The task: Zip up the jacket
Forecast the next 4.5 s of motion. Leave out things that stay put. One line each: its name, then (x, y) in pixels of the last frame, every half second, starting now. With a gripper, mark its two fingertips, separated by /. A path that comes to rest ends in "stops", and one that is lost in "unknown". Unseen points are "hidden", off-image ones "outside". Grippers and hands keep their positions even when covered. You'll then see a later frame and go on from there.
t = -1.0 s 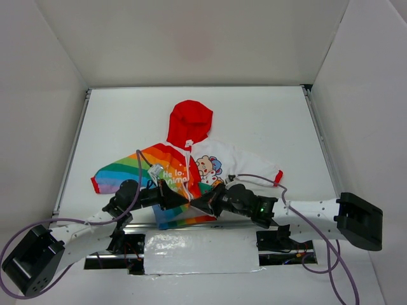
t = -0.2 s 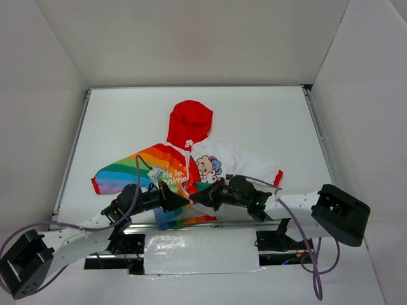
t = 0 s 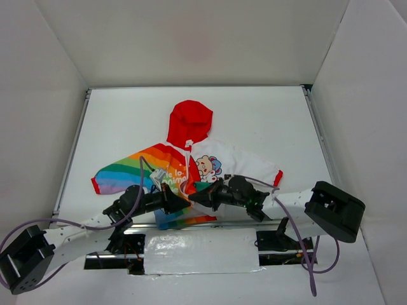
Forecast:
rainbow and white jacket with red hood: (185, 168) (185, 168) (185, 169) (185, 169) (190, 171) (185, 166) (183, 162) stops
robot's left gripper: (190, 203)/(190, 203) (189, 201)/(189, 202) (188, 210)/(188, 210) (189, 209)/(189, 210) (191, 214)/(191, 214) (187, 204)/(188, 204) (182, 207)/(188, 208) (169, 188)/(189, 188) (104, 158)/(125, 144) (73, 180)/(95, 165)
robot's right gripper: (189, 195)/(189, 195) (188, 195)/(188, 195) (184, 203)/(184, 203) (183, 183)/(183, 183) (187, 132)/(187, 132) (181, 100)/(181, 100) (193, 95)/(193, 95) (216, 91)/(230, 97) (277, 145)/(296, 145) (282, 163)/(304, 167)

